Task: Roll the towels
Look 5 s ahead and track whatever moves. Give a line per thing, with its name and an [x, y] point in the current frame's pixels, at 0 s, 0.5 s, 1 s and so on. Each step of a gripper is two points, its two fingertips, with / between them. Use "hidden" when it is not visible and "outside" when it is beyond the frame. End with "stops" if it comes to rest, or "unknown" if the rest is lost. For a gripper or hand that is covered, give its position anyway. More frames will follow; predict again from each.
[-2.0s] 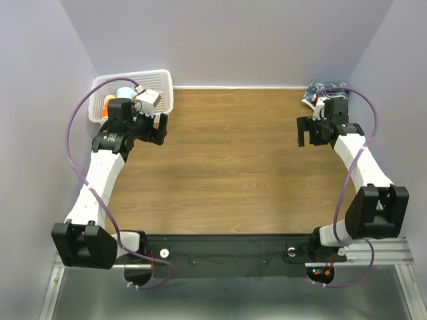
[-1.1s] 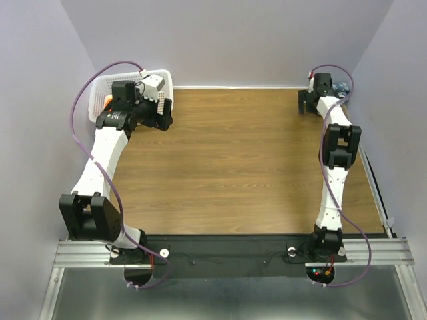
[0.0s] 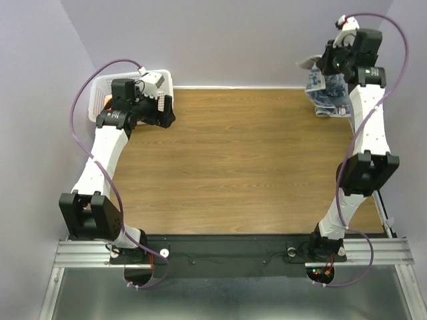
blue and white patterned towel: [328, 91] [275, 95] [268, 167] [275, 177] [282, 182] [265, 180] [245, 179] [244, 181] [244, 181] [244, 180] [246, 177]
robot's left gripper: [156, 111]/[175, 118] [156, 104]/[176, 112] [163, 111]/[181, 122] [214, 152]/[222, 162] [226, 153]/[234, 162] [230, 158]/[230, 158] [190, 151]/[190, 151] [194, 157]/[194, 157] [194, 158]/[194, 158] [194, 158]/[194, 158] [189, 155]/[189, 155]
robot's right gripper: [316, 63]/[316, 63] [304, 43]/[304, 43] [310, 135]/[310, 135] [330, 158]/[330, 158] [331, 166]/[331, 166] [329, 174]/[329, 174] [304, 181]/[320, 178] [281, 166]/[288, 161] [271, 185]/[276, 180] [275, 187]/[278, 185] [284, 168]/[284, 168]

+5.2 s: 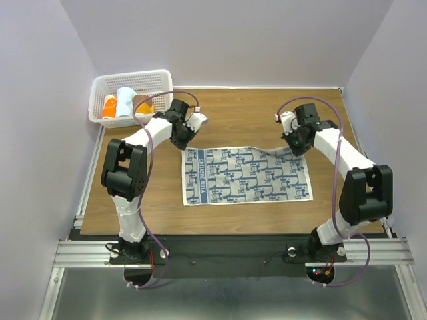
blue and white patterned towel: [246, 175] [241, 169] [244, 160] [240, 168] [240, 174] stops
robot's left gripper: [185, 148]/[185, 148] [185, 138]/[185, 138] [186, 133]/[186, 133] [179, 139]/[179, 139] [176, 171]/[176, 171] [177, 178]/[177, 178] [175, 174]/[175, 174] [180, 196]/[180, 196] [181, 189]/[181, 189] [186, 182]/[186, 182] [185, 192]/[185, 192]
robot's right gripper: [294, 153]/[294, 153] [302, 148]/[302, 148] [300, 137]/[300, 137] [306, 144]/[306, 144] [303, 176]/[303, 176] [300, 181]/[300, 181] [303, 173]/[303, 173] [301, 187]/[301, 187] stops

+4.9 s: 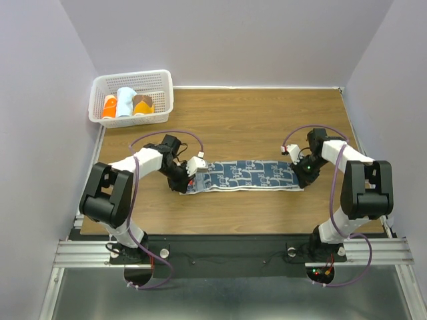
blue and white patterned towel: [241, 177] [240, 177] [238, 178] [234, 181] [231, 181] [230, 180] [232, 178] [235, 176] [239, 173] [236, 165] [228, 160]
robot's left gripper: [185, 192]/[185, 192] [178, 187]/[178, 187] [178, 187]/[178, 187] [168, 180]/[169, 186] [172, 164]/[174, 167] [172, 165]/[173, 166] [199, 160]/[200, 164] [197, 171]/[198, 172] [215, 138]/[216, 139] [204, 118]/[215, 128] [193, 88]/[207, 105]
robot's right gripper: [302, 187]/[302, 187] [303, 187]/[303, 187] [300, 190]/[300, 190] [297, 185]/[301, 178] [287, 170]/[288, 170] [289, 183]/[289, 183] [283, 172]/[285, 170] [286, 181]/[287, 181] [280, 195]/[281, 194] [251, 202]/[253, 201] [244, 194]/[245, 192]

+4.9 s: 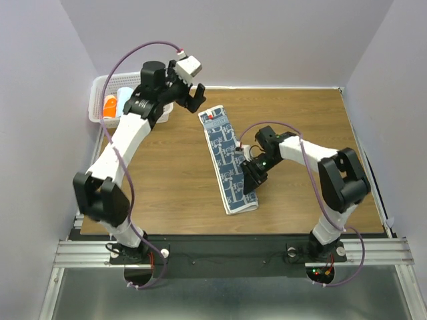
robot's left gripper: [189, 83]/[205, 98] [201, 135]/[209, 150] [214, 186]/[213, 203] [228, 206]/[226, 217] [231, 204]/[231, 212] [231, 208]/[230, 208] [233, 202]/[233, 203] [226, 171]/[226, 171] [225, 162]/[225, 162] [223, 158]/[223, 164] [212, 135]/[215, 146]
robot's right gripper: [243, 194]/[246, 192] [247, 210]/[248, 210] [234, 205]/[238, 205] [249, 170]/[254, 170] [257, 163]/[264, 162] [260, 161]/[267, 161] [261, 159]/[268, 159] [261, 161]/[268, 160] [261, 162]/[268, 162] [261, 162]/[268, 162] [255, 162]/[258, 163]

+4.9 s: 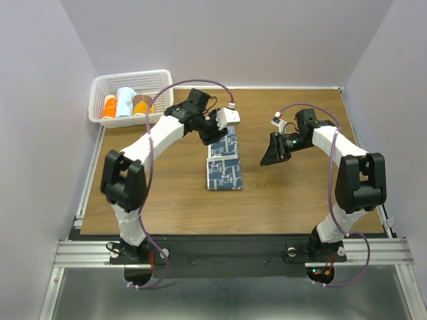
blue and white patterned towel: [223, 154] [223, 154] [224, 154] [229, 159] [231, 165] [230, 168] [230, 167] stops
robot's left gripper: [217, 133]/[220, 143] [212, 181]/[210, 196] [223, 183]/[221, 196] [223, 195]/[223, 195] [227, 203]/[227, 203] [228, 190]/[228, 190] [229, 181]/[229, 181] [230, 180]/[230, 180] [230, 179]/[230, 179] [229, 177]/[229, 180] [225, 170]/[224, 183]
robot's right gripper: [260, 164]/[263, 164] [225, 167]/[228, 167] [225, 173]/[228, 174] [227, 179]/[231, 179] [226, 167]/[231, 166] [227, 178]/[231, 178] [226, 177]/[231, 178] [236, 166]/[242, 165] [242, 178]/[248, 177] [244, 184]/[246, 184] [243, 185]/[245, 185]

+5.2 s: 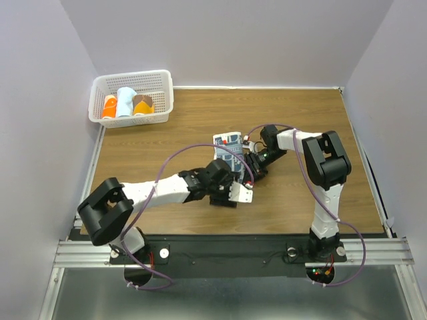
blue and white patterned towel: [230, 164] [230, 164] [232, 165] [233, 168] [234, 171] [232, 174] [228, 177] [220, 174] [217, 171] [218, 173] [218, 179]
robot's left gripper: [228, 179]/[226, 198] [230, 180]/[228, 194] [233, 187]/[232, 190] [234, 193]/[234, 196] [238, 196]/[238, 198] [236, 202]/[236, 203] [232, 203]/[233, 203] [220, 195]/[221, 197] [213, 185]/[215, 188] [201, 167]/[204, 173] [178, 150]/[187, 168]
robot's right gripper: [243, 185]/[245, 185] [243, 185]/[245, 186] [242, 183]/[246, 184] [268, 147]/[282, 141] [274, 175]/[285, 159] [248, 199]/[252, 181] [236, 202]/[238, 194] [226, 194]/[226, 192] [225, 194]/[225, 192] [226, 198]/[226, 196] [223, 200]/[223, 199]

